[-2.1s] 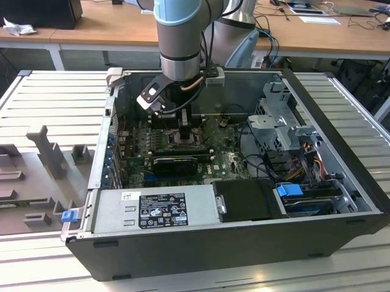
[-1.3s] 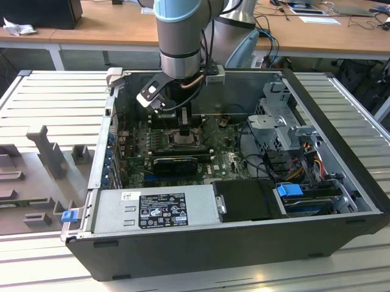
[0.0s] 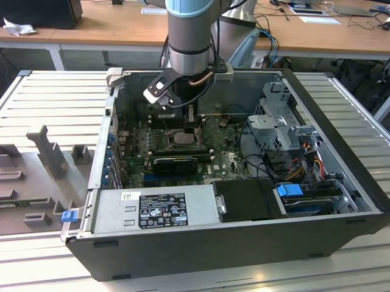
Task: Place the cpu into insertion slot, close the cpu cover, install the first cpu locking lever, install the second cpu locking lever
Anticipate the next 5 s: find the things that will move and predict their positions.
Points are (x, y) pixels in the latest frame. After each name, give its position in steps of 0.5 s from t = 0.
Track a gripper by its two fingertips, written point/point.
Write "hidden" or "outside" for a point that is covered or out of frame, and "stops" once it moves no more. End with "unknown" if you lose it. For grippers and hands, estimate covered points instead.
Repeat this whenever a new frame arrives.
gripper: (189, 132)/(189, 132) (189, 130)/(189, 129) (189, 128)/(189, 128) (191, 127)/(191, 127) (192, 126)/(192, 126) (193, 125)/(193, 125) (193, 125)/(193, 125) (194, 123)/(194, 123) (196, 121)/(196, 121) (200, 121)/(200, 121) (204, 121)/(204, 121)

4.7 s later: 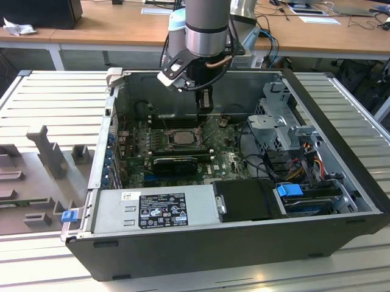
gripper: (202, 121)/(202, 121) (204, 121)/(204, 121) (205, 120)/(205, 120) (209, 120)/(209, 120) (213, 120)/(213, 120) (218, 120)/(218, 120) (223, 120)/(223, 119) (225, 120)/(225, 120) (224, 123)/(224, 123) (223, 126)/(223, 126) (222, 126)/(222, 126)

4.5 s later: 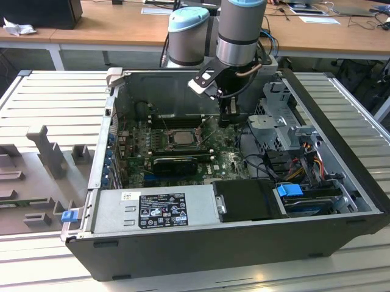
metal CPU socket cover: (207, 129) (206, 129) (205, 128) (204, 128) (204, 128) (203, 128) (201, 128) (200, 127) stops
gripper: (223, 126)/(223, 126) (222, 126)/(222, 126) (217, 126)/(217, 126) (216, 126)/(216, 126) (215, 126)/(215, 126) (213, 126)/(213, 126) (212, 126)/(212, 126) (210, 126)/(210, 126) (209, 126)/(209, 126) stops

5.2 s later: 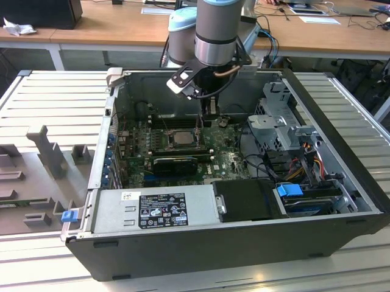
metal CPU socket cover: (197, 127) (192, 131) (186, 136) stops
gripper: (206, 127)/(206, 126) (204, 127)/(204, 126) (203, 127)/(203, 126) (202, 128)/(202, 128) (201, 131)/(201, 131) (195, 132)/(195, 132) (189, 132)/(188, 132) (186, 132)/(186, 132) (183, 132)/(183, 132) (183, 131)/(183, 131) (183, 129)/(183, 129)

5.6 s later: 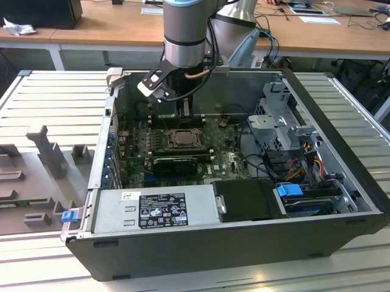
gripper: (183, 128)/(183, 128) (183, 125)/(183, 125) (184, 120)/(184, 120) (184, 117)/(184, 117) stops

